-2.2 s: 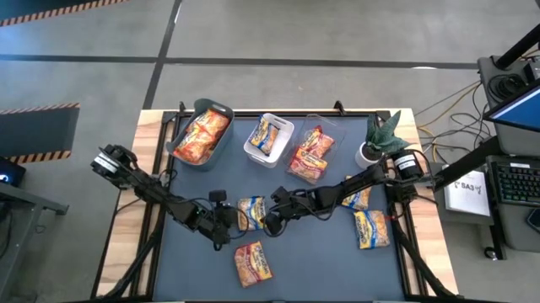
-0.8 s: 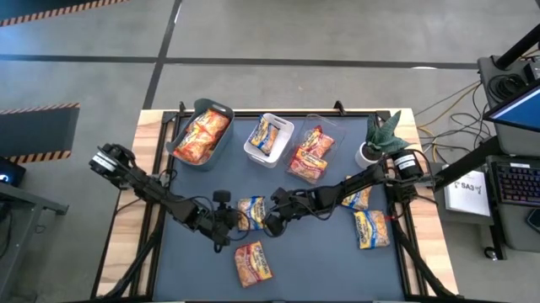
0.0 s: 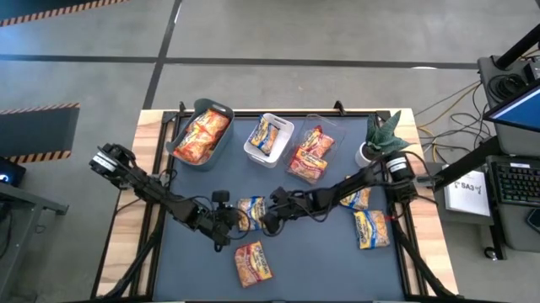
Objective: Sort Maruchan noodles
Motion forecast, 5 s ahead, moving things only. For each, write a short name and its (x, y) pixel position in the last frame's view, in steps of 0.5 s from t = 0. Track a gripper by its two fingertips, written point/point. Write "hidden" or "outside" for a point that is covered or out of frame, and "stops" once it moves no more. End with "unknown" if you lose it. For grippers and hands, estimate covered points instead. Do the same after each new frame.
blue and yellow noodle packet: (251, 214) (250, 214) (249, 214) (249, 215) (249, 214) (248, 212) (246, 212) (245, 213) (244, 213) (246, 204) (252, 179)
robot's left gripper: (239, 216)/(239, 218) (239, 216)/(239, 218) (239, 216)/(239, 219) (239, 216)/(239, 218) (238, 215)/(238, 217) (238, 206)/(238, 208) (238, 206)/(238, 208) (237, 200)/(237, 202) (234, 189)/(235, 192) (228, 174)/(229, 176) (224, 167)/(225, 169)
robot's right gripper: (259, 219)/(268, 209) (253, 221)/(260, 211) (253, 219)/(257, 213) (253, 218)/(257, 213) (253, 218)/(257, 213) (253, 217)/(256, 212) (252, 216)/(255, 211) (253, 214)/(253, 212) (252, 214)/(253, 212) (251, 211)/(252, 210) (252, 206)/(252, 206)

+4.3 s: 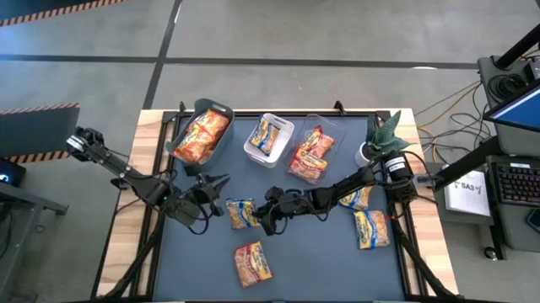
blue and yellow noodle packet: (243, 214) (250, 189) (256, 164) (274, 130) (285, 120) (278, 117) (273, 125) stops
robot's left gripper: (229, 175)/(230, 177) (224, 167)/(225, 169) (219, 161)/(220, 162) (234, 175)/(234, 177) (234, 169)/(235, 171) (234, 169)/(235, 171) (234, 169)/(235, 171) (234, 169)/(235, 171) (235, 169)/(236, 171) (252, 174)/(253, 177) (259, 145)/(261, 146)
robot's right gripper: (252, 213)/(253, 212) (252, 209)/(252, 209) (260, 178)/(260, 178) (285, 132)/(285, 132) (295, 125)/(295, 125) (284, 122)/(284, 122) (282, 123)/(283, 121) (286, 122)/(288, 120) (285, 130)/(285, 130) (295, 157)/(295, 157) (307, 160)/(307, 160)

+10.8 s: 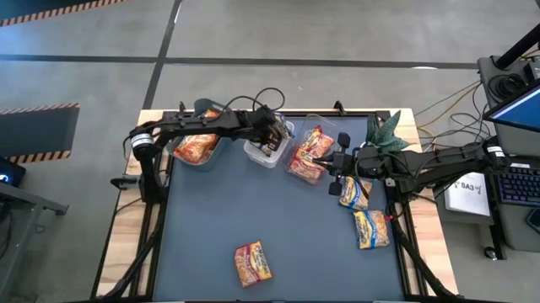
robot's left gripper: (268, 136)/(268, 136) (277, 145)/(277, 145) (269, 156)/(269, 156) (258, 168)/(258, 168) (267, 194)/(267, 194) (239, 240)/(239, 240) (235, 266)/(235, 266) (245, 274)/(245, 274) (239, 274)/(239, 274) stops
robot's right gripper: (312, 161)/(312, 161) (312, 161)/(312, 161) (314, 179)/(314, 179) (313, 212)/(313, 212) (333, 228)/(333, 228) (321, 248)/(322, 248) (287, 260)/(288, 256) (270, 264)/(275, 254) (258, 271)/(264, 257) (255, 264)/(261, 251) (247, 267)/(255, 254)

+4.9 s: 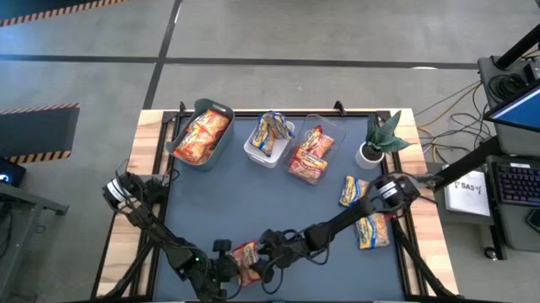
red and yellow noodle packet: (248, 263) (248, 263) (247, 263) (251, 252) (267, 234) stops
robot's left gripper: (240, 272)/(240, 272) (241, 272)/(241, 272) (242, 274)/(242, 274) (238, 260)/(238, 260) (236, 233)/(236, 233) (245, 224)/(245, 224) (260, 231)/(260, 231) (258, 229)/(258, 229) stops
robot's right gripper: (249, 267)/(256, 253) (248, 264)/(255, 254) (249, 263)/(253, 256) (251, 254)/(254, 246) (260, 226)/(263, 220) (282, 215)/(283, 214) (294, 226)/(295, 225) (288, 231)/(294, 224) (279, 229)/(286, 222) (275, 229)/(282, 221) (268, 232)/(273, 226)

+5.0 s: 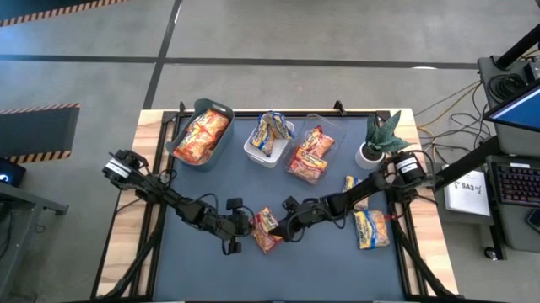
red and yellow noodle packet: (267, 230) (266, 230) (266, 230) (266, 229) (274, 199) (309, 153) (312, 149) stops
robot's left gripper: (255, 228)/(255, 228) (255, 228)/(255, 228) (256, 228)/(256, 228) (249, 221)/(249, 221) (241, 196)/(241, 196) (242, 188)/(242, 188) stops
robot's right gripper: (268, 232)/(273, 226) (269, 230)/(271, 227) (269, 230)/(271, 228) (269, 230)/(271, 227) (278, 203)/(279, 200) (318, 150)/(323, 147) (315, 149)/(318, 145) (317, 140)/(323, 134) (312, 139)/(319, 133) (320, 143)/(322, 142) (321, 137)/(321, 137)

